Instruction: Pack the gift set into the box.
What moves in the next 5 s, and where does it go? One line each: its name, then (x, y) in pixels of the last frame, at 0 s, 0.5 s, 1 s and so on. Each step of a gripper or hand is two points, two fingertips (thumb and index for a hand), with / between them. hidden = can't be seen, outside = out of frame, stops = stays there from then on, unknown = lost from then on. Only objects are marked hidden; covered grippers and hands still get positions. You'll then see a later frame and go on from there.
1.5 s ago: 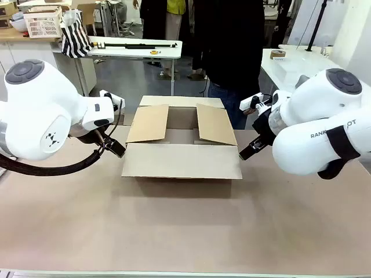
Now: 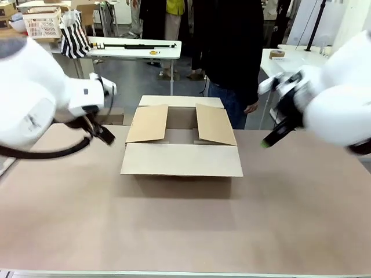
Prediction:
white device with dark screen: hidden hidden (324, 71) (324, 71) (324, 71) (324, 71) (324, 71) (322, 69) (312, 44) (304, 57) (298, 71)
hand on the left: (248, 109)/(244, 112) (249, 109)/(245, 113) (249, 109)/(245, 113) (248, 109)/(244, 112) (249, 109)/(245, 113) (244, 110)/(240, 113) (236, 110)/(232, 114) (228, 108)/(225, 111) (246, 108)/(241, 111) (241, 110)/(236, 113) (235, 111)/(231, 115)
hand on the right: outside outside outside outside outside outside (315, 64)/(333, 60) (315, 68)/(329, 69) (302, 43)/(314, 39) (292, 54)/(304, 52) (287, 67)/(299, 67)
robot's left gripper: (114, 146)/(93, 132) (88, 116)/(63, 97) (109, 122)/(89, 107) (93, 93)/(98, 97) (70, 66)/(88, 87) (59, 58)/(84, 81) (101, 52)/(105, 80) (175, 66)/(153, 83) (181, 93)/(155, 98) (182, 96)/(154, 101) (189, 116)/(164, 115)
robot's right gripper: (277, 134)/(259, 148) (332, 101)/(311, 116) (323, 115)/(306, 122) (333, 99)/(335, 73) (320, 91)/(330, 54) (324, 89)/(335, 52) stops

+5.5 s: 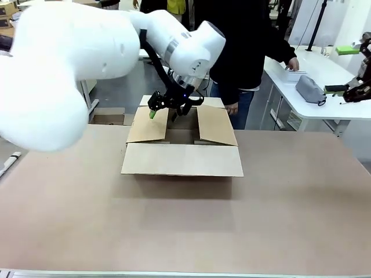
gray CAMPUS pouch: (310, 89) (310, 89) (310, 89) (318, 84) (313, 54) (296, 56) (292, 62) (292, 64) (292, 65) (292, 65) hidden
hand on the right: (289, 68)/(296, 71) (288, 68)/(296, 71) (299, 90)/(309, 93) (309, 87)/(318, 89) (315, 66)/(322, 64) (302, 67)/(307, 65) (297, 70)/(302, 68) (294, 68)/(302, 67) (292, 66)/(302, 66) (296, 67)/(306, 67) (307, 75)/(317, 73)
robot's left gripper: (174, 121)/(153, 117) (168, 123)/(148, 114) (164, 121)/(143, 107) (160, 110)/(137, 98) (153, 107)/(128, 99) (138, 108)/(112, 106) (129, 107)/(103, 111) (115, 104)/(89, 112) (118, 111)/(94, 121) (117, 108)/(93, 117) (117, 108)/(93, 118)
robot's right gripper: (325, 90)/(336, 53) (325, 90)/(336, 53) (325, 90)/(336, 53) (325, 90)/(336, 53) (325, 90)/(336, 53) (325, 90)/(336, 53) (325, 90)/(336, 53) (325, 90)/(336, 53) (325, 90)/(336, 53) (296, 90)/(298, 56) (211, 94)/(190, 88)

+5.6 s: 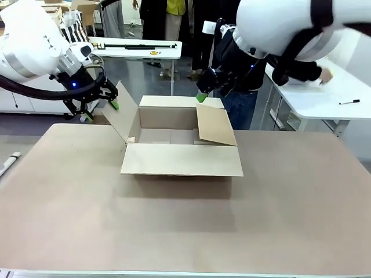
black pen: (350, 103) (350, 103) (350, 103) (349, 102) (347, 97) (342, 83) hidden hidden hidden hidden hidden
hand on the right: (321, 83)/(330, 79) outside outside outside (331, 95)/(338, 99) (326, 86)/(334, 86) outside outside outside outside outside
robot's right gripper: (222, 96)/(199, 99) (244, 101)/(218, 109) (200, 128)/(176, 136) (204, 118)/(181, 126) (215, 114)/(194, 124) (229, 104)/(207, 116) (241, 93)/(218, 105) (250, 89)/(226, 101) (257, 91)/(233, 102) (272, 104)/(246, 109) (264, 118)/(241, 111)

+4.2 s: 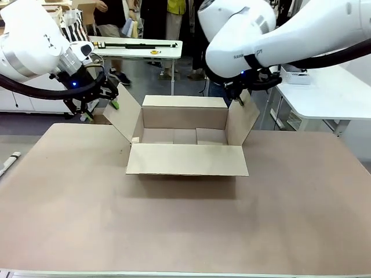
white plastic basket: (295, 75) (295, 75) (295, 75) (295, 75) (295, 75) (295, 75) hidden hidden (241, 73) (202, 73) (185, 90)
gray CAMPUS pouch: (293, 66) (293, 66) (293, 66) (293, 66) (293, 66) (293, 66) hidden hidden (242, 66) (203, 64) (190, 76)
white device with dark screen: (299, 77) (299, 77) (299, 77) (299, 77) (299, 77) (299, 77) hidden hidden hidden (179, 72) (157, 87)
hand on the left: outside outside outside outside outside outside outside outside (226, 71)/(222, 78) (172, 64)/(169, 71) (147, 78)/(140, 84)
hand on the right: outside outside outside outside outside outside outside outside outside (227, 63)/(233, 66) (220, 76)/(228, 78)
robot's right gripper: (268, 94)/(243, 104) (267, 112)/(243, 112) (262, 118)/(240, 110) stops

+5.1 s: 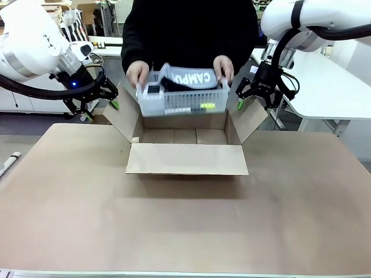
white plastic basket: (183, 95) (185, 127) (185, 130) (185, 134) stops
gray CAMPUS pouch: (188, 80) (192, 121) (192, 125) (192, 129) stops
white device with dark screen: (153, 92) (157, 130) (157, 134) (158, 137) stops
hand on the left: (143, 83)/(135, 87) (147, 123)/(140, 125) (159, 97)/(155, 104) (172, 72)/(170, 83) outside outside outside outside (135, 121)/(132, 125) (133, 114)/(126, 119) (137, 109)/(133, 114)
hand on the right: (219, 79)/(228, 82) (218, 109)/(228, 120) (214, 87)/(216, 96) (210, 66)/(204, 72) outside outside outside (240, 123)/(242, 127) outside outside (231, 110)/(241, 114)
robot's left gripper: (117, 108)/(93, 118) (117, 108)/(93, 118) (117, 108)/(93, 118) (117, 108)/(93, 118) (117, 108)/(93, 118) (117, 108)/(93, 118) (117, 106)/(93, 116) (75, 39)/(67, 68) (86, 44)/(76, 71) (84, 44)/(73, 71) (84, 44)/(73, 71)
robot's right gripper: (262, 118)/(239, 110) (262, 118)/(239, 110) (262, 118)/(239, 110) (262, 118)/(239, 110) (262, 118)/(239, 110) (262, 118)/(239, 110) (264, 115)/(241, 107) (311, 70)/(301, 41) (319, 67)/(314, 34) stops

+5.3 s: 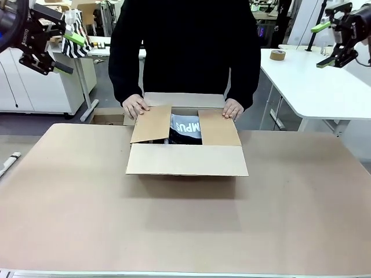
brown cardboard box: (187, 136) (187, 135) (187, 141) (187, 139) (186, 139) (185, 140) (185, 142) (185, 145) (183, 153) (180, 161) (179, 166)
hand on the left: (145, 105)/(149, 110) (145, 103)/(149, 108) (153, 113)/(147, 119) (138, 115)/(146, 118) (153, 120)/(163, 128) (173, 118)/(176, 129) (177, 110)/(180, 118) (180, 104)/(182, 111) (181, 110)/(184, 116) (182, 115)/(185, 121) (183, 118)/(186, 125)
hand on the right: (227, 108)/(223, 115) (227, 105)/(223, 114) (206, 111)/(213, 119) (189, 108)/(197, 119) (186, 108)/(195, 119) (188, 107)/(194, 117) (192, 106)/(194, 113) (196, 106)/(194, 112) (198, 111)/(196, 118) (200, 116)/(197, 123) (201, 119)/(198, 127)

